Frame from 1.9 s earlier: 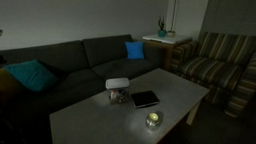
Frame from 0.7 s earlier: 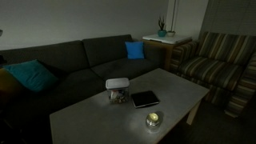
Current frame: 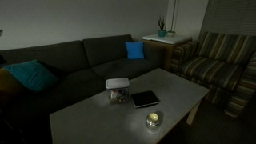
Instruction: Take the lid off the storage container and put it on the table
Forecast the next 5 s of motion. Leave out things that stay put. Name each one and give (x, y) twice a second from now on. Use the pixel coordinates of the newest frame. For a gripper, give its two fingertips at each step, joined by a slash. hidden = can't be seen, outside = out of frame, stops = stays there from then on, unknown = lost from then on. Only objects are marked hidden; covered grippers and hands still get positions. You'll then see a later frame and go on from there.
gripper: outside outside outside outside outside outside outside outside outside outside (120, 2)/(100, 3)

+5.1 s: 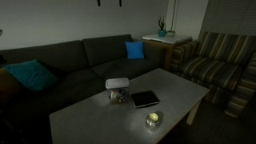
gripper: (121, 6)/(102, 6) (127, 14)/(109, 15) (127, 25)/(109, 26) (131, 41)/(116, 41) (130, 42)/(115, 42) (130, 58)/(117, 57) (124, 70)/(111, 69) (122, 71)/(110, 70) (119, 74)/(107, 72) (120, 79)/(114, 79) (119, 79)/(119, 79)

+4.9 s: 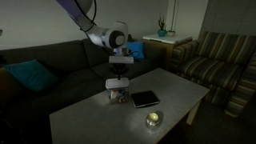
gripper: (120, 79)/(119, 79) (118, 81)/(118, 81) (117, 82)/(117, 82) (117, 82)/(117, 82) (116, 82)/(116, 82) (117, 79)/(117, 79) (118, 79)/(116, 79) (124, 77)/(115, 77) (125, 78)/(112, 78) (123, 82)/(110, 82) (122, 82)/(114, 82)

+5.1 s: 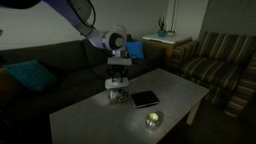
white container lid: (117, 84) (118, 83) (120, 82) (122, 77) (121, 76) (116, 86) (112, 105) (114, 114) (114, 114) (112, 113) (111, 112)
gripper: (122, 82)/(114, 82) (122, 82)/(115, 82) (124, 81)/(117, 81) (126, 74)/(119, 75) (125, 71)/(118, 72) (121, 82)/(113, 81) (115, 107)/(108, 104) (119, 112)/(113, 108) (115, 113)/(111, 108) (114, 112)/(110, 107) (114, 112)/(108, 105)

